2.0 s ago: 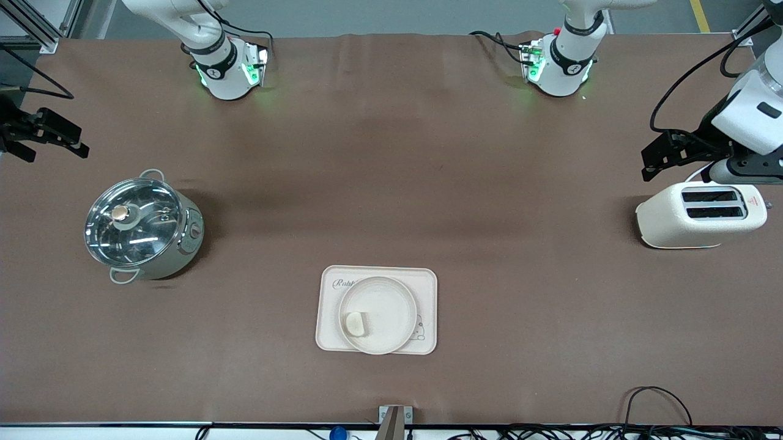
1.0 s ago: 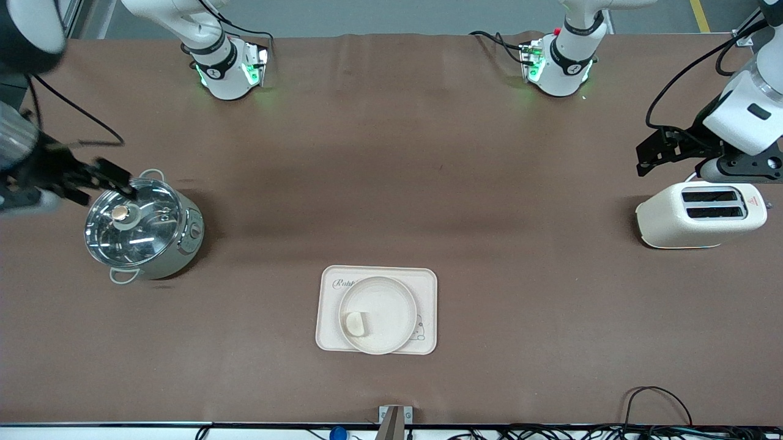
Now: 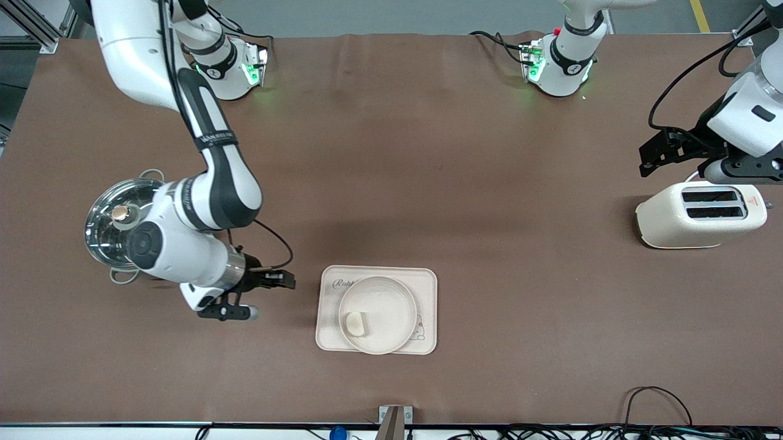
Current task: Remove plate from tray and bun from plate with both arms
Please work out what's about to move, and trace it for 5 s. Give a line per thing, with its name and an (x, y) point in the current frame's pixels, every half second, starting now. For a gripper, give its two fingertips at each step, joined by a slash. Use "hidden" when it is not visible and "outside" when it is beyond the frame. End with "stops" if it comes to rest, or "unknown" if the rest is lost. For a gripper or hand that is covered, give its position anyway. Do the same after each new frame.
round cream plate: (378, 315) (378, 315) (378, 315) (378, 315) (378, 316) (378, 316) (379, 313) (386, 275) (393, 237) (394, 223) (392, 221)
small pale bun: (355, 324) (355, 324) (355, 324) (355, 324) (355, 324) (355, 325) (356, 323) (365, 286) (375, 249) (377, 235) (376, 232)
robot's right gripper: (271, 284)/(293, 284) (310, 296)/(328, 298) (329, 302)/(344, 305) (335, 302)/(347, 305) (339, 303)/(345, 304) (342, 303)/(343, 304) (343, 306)/(344, 306) (345, 276)/(346, 276) (357, 231)/(358, 231) (358, 218)/(359, 218) (345, 223)/(364, 221)

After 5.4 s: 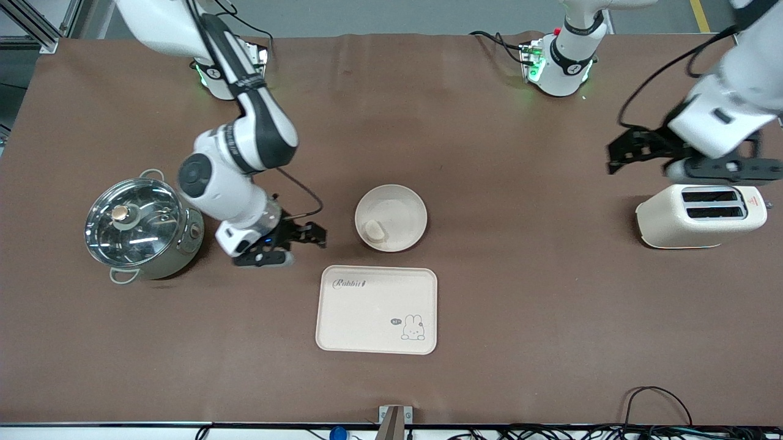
small pale bun: (374, 230) (374, 230) hidden hidden hidden hidden hidden hidden (573, 310) stops
robot's left gripper: (612, 170)/(663, 172) (409, 214)/(447, 205) (360, 238)/(387, 225) (362, 238)/(383, 227) (373, 235)/(377, 233) (459, 255)/(462, 255) (554, 285)/(561, 286) (549, 291)/(581, 295) (571, 287)/(612, 291) (624, 202)/(676, 202) (622, 165)/(675, 164)
robot's right gripper: (288, 248)/(321, 245) (209, 267)/(248, 262) (141, 244)/(183, 238) (73, 187)/(121, 181) (37, 145)/(87, 142) (34, 142)/(84, 140) (40, 146)/(90, 143) (43, 151)/(93, 147) stops

